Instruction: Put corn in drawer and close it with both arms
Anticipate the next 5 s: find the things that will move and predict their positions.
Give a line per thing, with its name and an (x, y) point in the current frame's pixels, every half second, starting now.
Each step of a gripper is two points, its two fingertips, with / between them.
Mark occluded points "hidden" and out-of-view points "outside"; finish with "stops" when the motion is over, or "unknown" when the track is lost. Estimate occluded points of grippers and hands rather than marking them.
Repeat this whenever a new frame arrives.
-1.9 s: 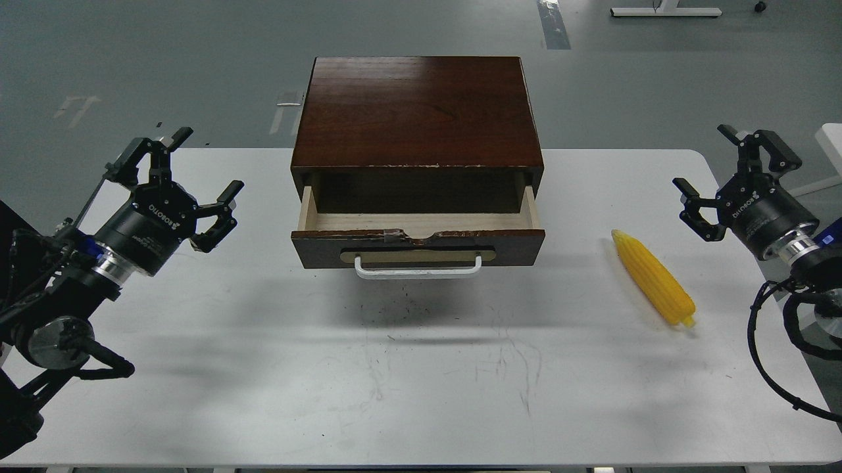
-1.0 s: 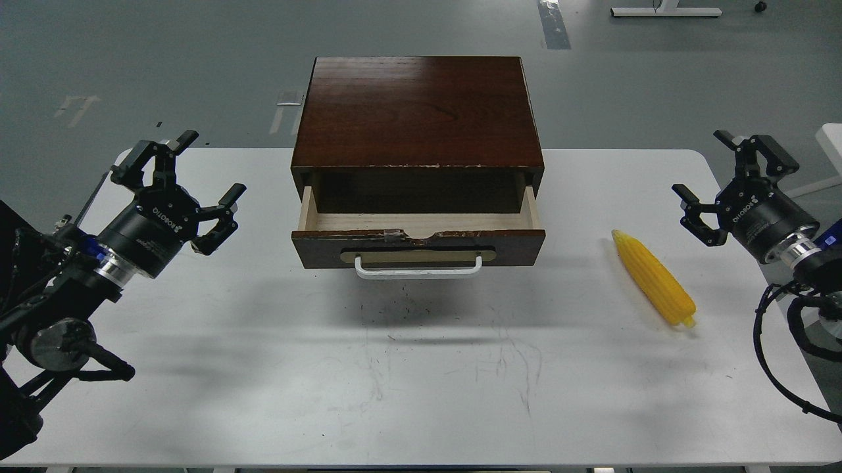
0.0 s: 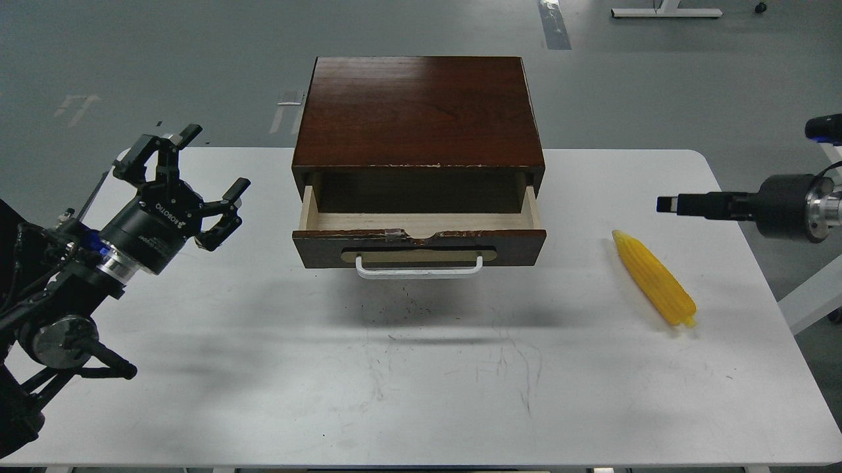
yellow corn cob: (654, 277) (654, 277) (654, 277) (654, 277) (641, 171) (509, 81) (416, 158) (420, 186) (418, 198) (429, 219) (429, 219)
robot's left gripper: (189, 124)/(238, 172) (192, 124)/(240, 173) (190, 125)/(238, 174) (185, 124)/(234, 173) (186, 124)/(235, 173) (178, 119)/(227, 169) (170, 117)/(219, 168) (170, 117)/(219, 167) (170, 118)/(219, 169) (171, 119)/(220, 169) (179, 121)/(228, 171)
robot's right gripper: (660, 193)/(697, 199) (644, 260)/(685, 250) (642, 277)/(681, 266) (658, 292)/(661, 291) (651, 200)/(654, 198) (522, 102)/(524, 99) (440, 173)/(441, 168) (444, 211)/(448, 197) (440, 225)/(449, 190) (430, 190)/(446, 145) (526, 13)/(552, 41)

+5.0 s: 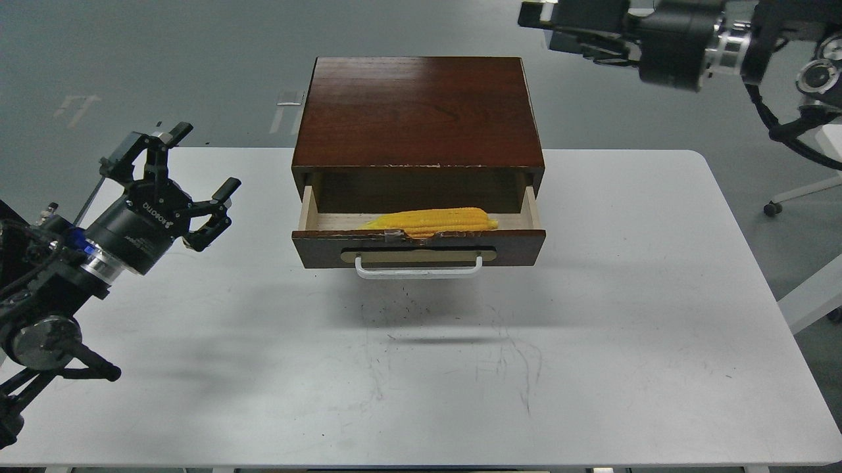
yellow corn cob: (429, 219) (429, 219) (429, 219) (429, 219) (429, 219) (429, 219) (429, 219) (429, 219) (429, 219) (426, 204) (425, 193)
wooden drawer with white handle: (418, 229) (418, 229) (418, 229) (418, 229) (418, 229) (418, 229) (418, 229) (418, 229) (418, 229) (417, 212) (417, 199)
robot's left gripper: (179, 121)/(228, 171) (186, 123)/(235, 173) (185, 124)/(234, 173) (195, 54)/(225, 108) (389, 164)/(389, 164) (419, 285)/(419, 285) (428, 302)/(428, 302) (422, 284)/(422, 284) (418, 276)/(418, 276) (402, 249)/(402, 249) (412, 231)/(412, 231)
robot's right gripper: (532, 9)/(557, 40) (667, 100)/(640, 153) (662, 145)/(628, 192) (662, 149)/(628, 195) (668, 158)/(634, 205) (669, 166)/(635, 212) (668, 168)/(635, 214) (669, 172)/(636, 218) stops

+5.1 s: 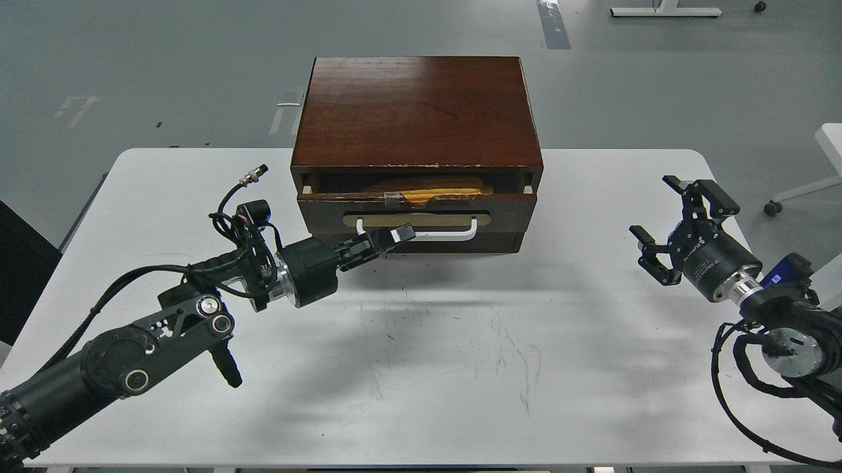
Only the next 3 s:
wooden drawer with white handle: (417, 196) (417, 181) stops
robot's left gripper: (409, 229)/(409, 229) (404, 213)/(404, 213) (400, 197)/(400, 197) (408, 193)/(408, 193) (424, 141)/(415, 169) outside/(296, 22) (200, 99)/(238, 153)
robot's right gripper: (667, 179)/(635, 225) (667, 181)/(635, 227) (667, 182)/(635, 227) (670, 181)/(638, 227) (679, 178)/(646, 224) (704, 137)/(664, 184) (703, 138)/(664, 186)

